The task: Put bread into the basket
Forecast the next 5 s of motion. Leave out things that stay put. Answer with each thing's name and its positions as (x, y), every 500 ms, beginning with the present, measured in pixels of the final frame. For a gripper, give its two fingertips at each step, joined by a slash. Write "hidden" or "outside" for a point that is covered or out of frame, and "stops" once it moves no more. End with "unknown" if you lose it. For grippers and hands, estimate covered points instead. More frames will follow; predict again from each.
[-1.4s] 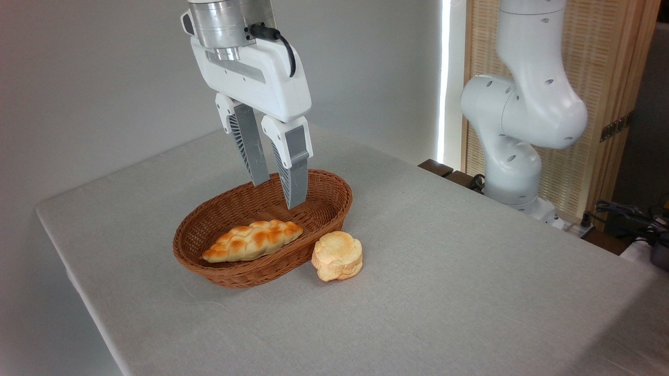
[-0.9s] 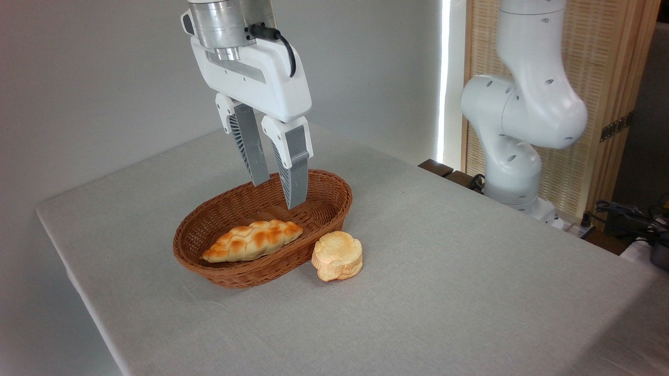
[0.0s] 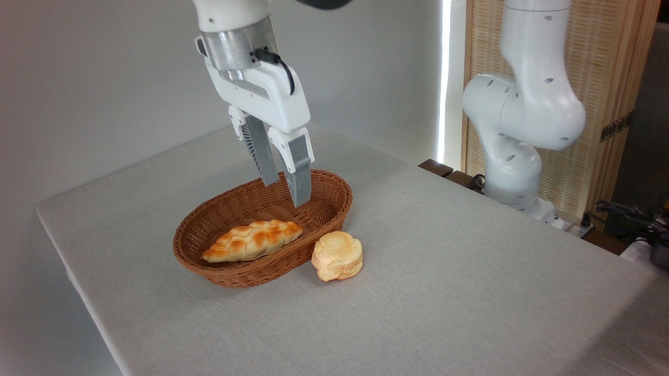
round bread bun: (338, 256) (338, 256) (338, 256) (338, 256) (338, 256) (342, 257) (353, 250) (352, 233) (328, 217) (304, 201) (290, 191)
robot gripper: (302, 204)/(272, 183) (308, 217)/(287, 198) (319, 235)/(325, 210) (339, 260)/(367, 231) (339, 271)/(368, 244) (348, 272)/(369, 250) (362, 262)/(378, 245) (364, 242)/(374, 224) (340, 218)/(338, 198) (317, 194)/(301, 173) (302, 179)/(276, 157)

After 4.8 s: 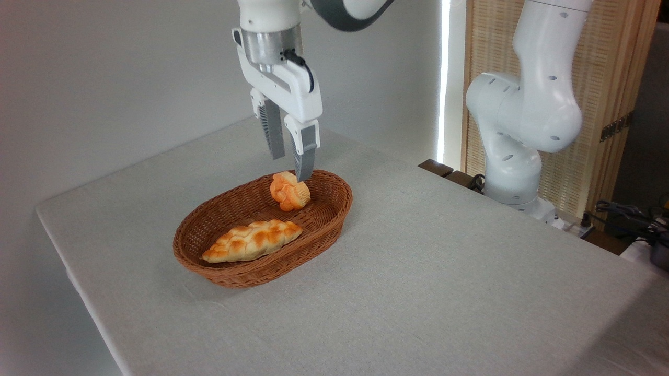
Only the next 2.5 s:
robot gripper: (303, 180)/(279, 158) (300, 177)/(271, 156) (296, 175)/(263, 154) (293, 174)/(258, 153) stops

